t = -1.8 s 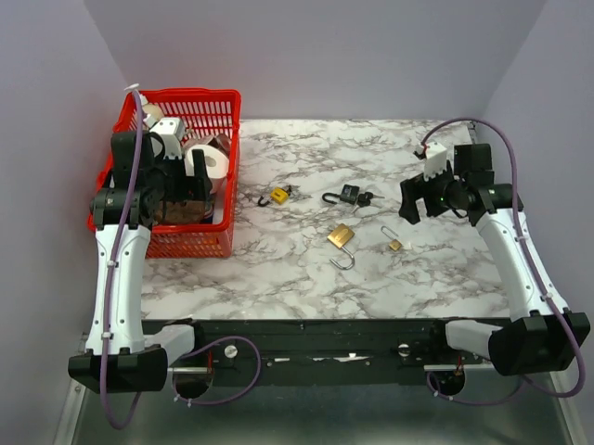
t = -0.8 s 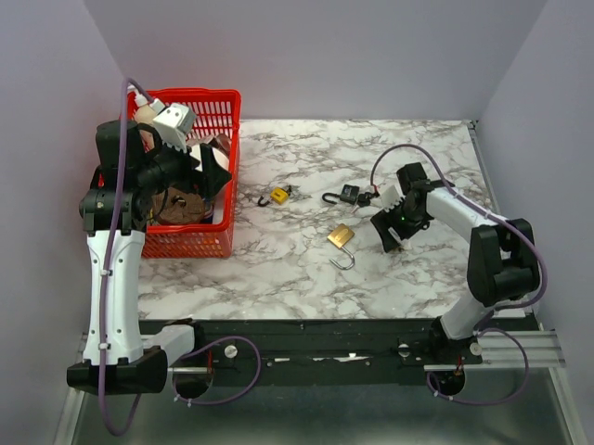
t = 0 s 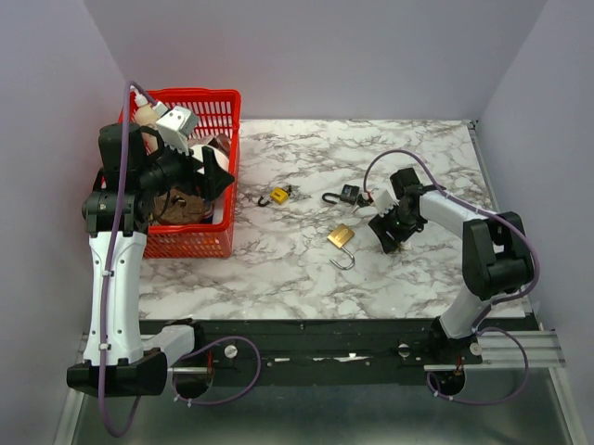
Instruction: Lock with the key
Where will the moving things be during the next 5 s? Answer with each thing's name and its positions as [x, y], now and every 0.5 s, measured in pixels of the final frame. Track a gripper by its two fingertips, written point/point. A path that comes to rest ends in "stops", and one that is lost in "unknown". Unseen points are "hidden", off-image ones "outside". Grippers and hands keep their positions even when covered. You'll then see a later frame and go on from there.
small brass padlock: [393, 240] hidden hidden [372, 242] [350, 254] [342, 264] [340, 267] [339, 266] [342, 246] [345, 233] [345, 237]
small silver key: [405, 248] [405, 248] [401, 248] [384, 253] [365, 265] [359, 276] [357, 279] hidden hidden [362, 237] hidden
robot's left gripper: [205, 163]/[234, 176] [206, 162]/[234, 175] [208, 162]/[236, 175] [260, 183]/[274, 215] [315, 231]/[311, 263] [328, 246]/[327, 266] [333, 252]/[332, 265] [333, 263]/[333, 263] [327, 244]/[327, 244] [332, 232]/[332, 232] [336, 235]/[336, 235]
robot's right gripper: [386, 252]/[399, 240] [388, 250]/[400, 240] [392, 249]/[398, 243] [368, 237]/[371, 231] [353, 267]/[353, 259] [349, 274]/[349, 267] [347, 276]/[347, 268] [347, 283]/[345, 261] [360, 261]/[364, 235] [366, 253]/[366, 222] [354, 248]/[353, 238]

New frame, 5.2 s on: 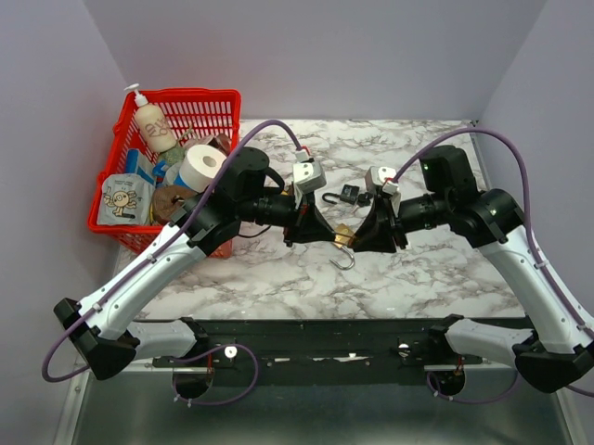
small brass padlock: [345, 238] [345, 238] [346, 238] [348, 243] [348, 244] [347, 244] [345, 244] [341, 232] stops
robot's left gripper: [336, 236]/[336, 236] [337, 236]/[337, 236] [338, 237]/[338, 237] [340, 240]/[340, 240] [340, 244]/[340, 244] [343, 245]/[343, 245] [341, 240]/[341, 240] [332, 228]/[332, 228] [324, 224]/[324, 224] stops
robot's right gripper: [353, 248]/[352, 239] [351, 251]/[350, 241] [351, 249]/[351, 245] [352, 254]/[352, 250] [352, 258]/[352, 254] [350, 258]/[350, 254] [347, 257]/[347, 253] [342, 251]/[342, 240] [347, 245]/[348, 231] [349, 244]/[348, 238] [349, 241]/[349, 241]

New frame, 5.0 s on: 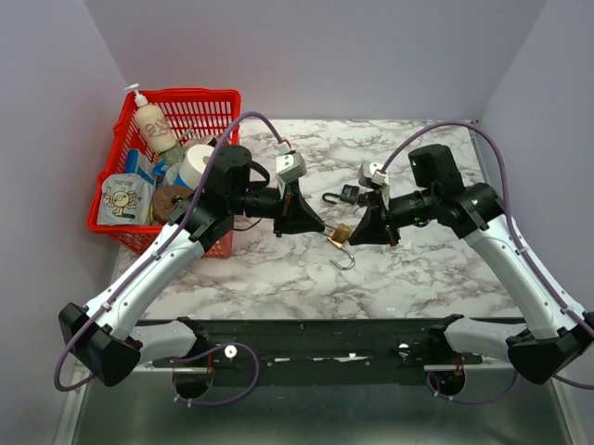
small brass padlock: [338, 232] [333, 210] [335, 208] [336, 207] [335, 217] [334, 226] [335, 227] [336, 227] [336, 228] [347, 225] [393, 227]
small silver key: [352, 240] [400, 222] [415, 230] [430, 239] [436, 243] [436, 243] hidden hidden hidden [436, 243] [436, 243]
robot's left gripper: [325, 224]/[325, 224] [324, 204]/[324, 204] [328, 202]/[328, 202] [327, 203]/[327, 203] [325, 210]/[325, 210] [327, 222]/[327, 222] [332, 219]/[332, 219] [334, 220]/[334, 220] [334, 223]/[334, 223] [332, 222]/[336, 221] [299, 184]/[318, 191]
robot's right gripper: [349, 241]/[349, 241] [403, 225]/[403, 225] [436, 240]/[436, 240] [437, 244]/[440, 245] [422, 214]/[443, 212] [360, 230]/[374, 201] [341, 247]/[350, 216] [340, 238]/[345, 220] [343, 238]/[347, 224] [345, 237]/[347, 229] [394, 232]/[400, 229]

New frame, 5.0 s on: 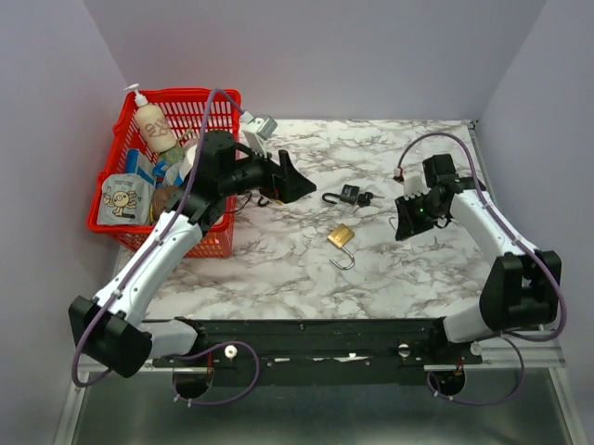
small brass padlock: [397, 227] [411, 236] [421, 244] [421, 244] [421, 244] [421, 244] [421, 244] [421, 244] [421, 244] hidden [421, 244]
robot's left gripper: [294, 176]/[315, 185] [265, 153]/[293, 166] [264, 156]/[292, 168] [263, 160]/[291, 171] [262, 161]/[290, 172] [263, 164]/[291, 175] [259, 164]/[286, 174] [257, 163]/[283, 172] [258, 165]/[284, 172] [258, 165]/[284, 172] [265, 179]/[288, 185]
robot's right gripper: [400, 237]/[406, 235] [417, 249]/[423, 249] [419, 250]/[426, 251] [420, 250]/[427, 251] [420, 249]/[428, 250] [413, 231]/[436, 233] [353, 224]/[374, 209] [337, 242]/[358, 226] [330, 244]/[350, 228] [330, 244]/[348, 230] [329, 239]/[346, 229]

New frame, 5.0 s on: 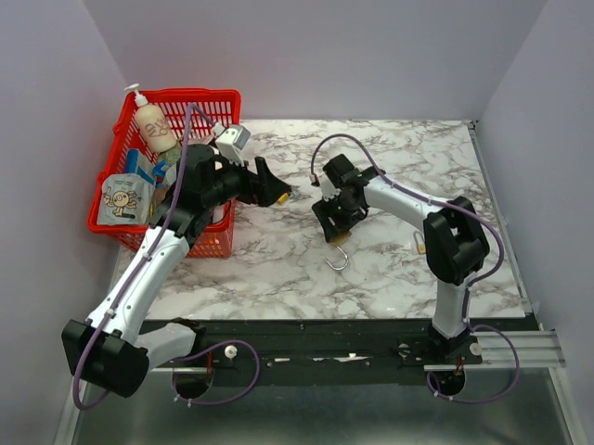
large brass padlock: [337, 245] [348, 214] [349, 206] [348, 209] [348, 218] [346, 222] [345, 223] [342, 218] [339, 206] [346, 224] [352, 240]
robot's left gripper: [265, 179]/[288, 185] [297, 206]/[318, 221] [319, 215]/[339, 237] [336, 231]/[336, 261] [335, 229]/[328, 247] [333, 225]/[330, 234] [333, 226]/[333, 226] [325, 221]/[325, 221] [324, 195]/[324, 196] [341, 226]/[341, 226] [346, 236]/[346, 237]
robot's right gripper: [329, 239]/[346, 229] [341, 207]/[360, 204] [342, 192]/[360, 192] [344, 197]/[361, 200] [341, 207]/[358, 211] [340, 212]/[356, 217] [338, 213]/[353, 219] [343, 193]/[359, 199] [372, 200]/[383, 180] [369, 238]/[370, 201] [362, 267]/[353, 236]

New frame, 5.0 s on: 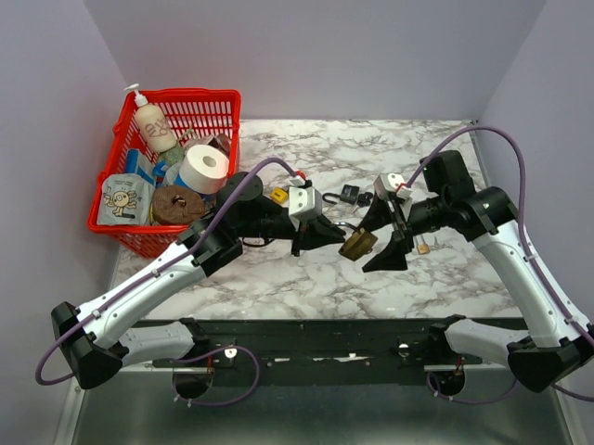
large brass padlock: [352, 240] [349, 246] [348, 245] [343, 240] [337, 231] [338, 224] [339, 223] [339, 222] [338, 230] stops
robot's left gripper: [346, 236]/[346, 237] [346, 234]/[347, 243] [330, 227]/[330, 261] [338, 233]/[339, 235] [327, 230]/[327, 230] [326, 223]/[326, 223] [328, 220]/[328, 220] [326, 218]/[326, 220] [312, 221]/[313, 235] [314, 235]/[315, 241] [319, 242]/[319, 242]
robot's right gripper: [362, 268]/[353, 236] [352, 262]/[350, 258] [352, 262]/[351, 257] [348, 256]/[347, 250] [347, 258]/[345, 226] [343, 248]/[342, 222] [338, 245]/[336, 229] [338, 239]/[337, 232] [341, 248]/[339, 242] stops

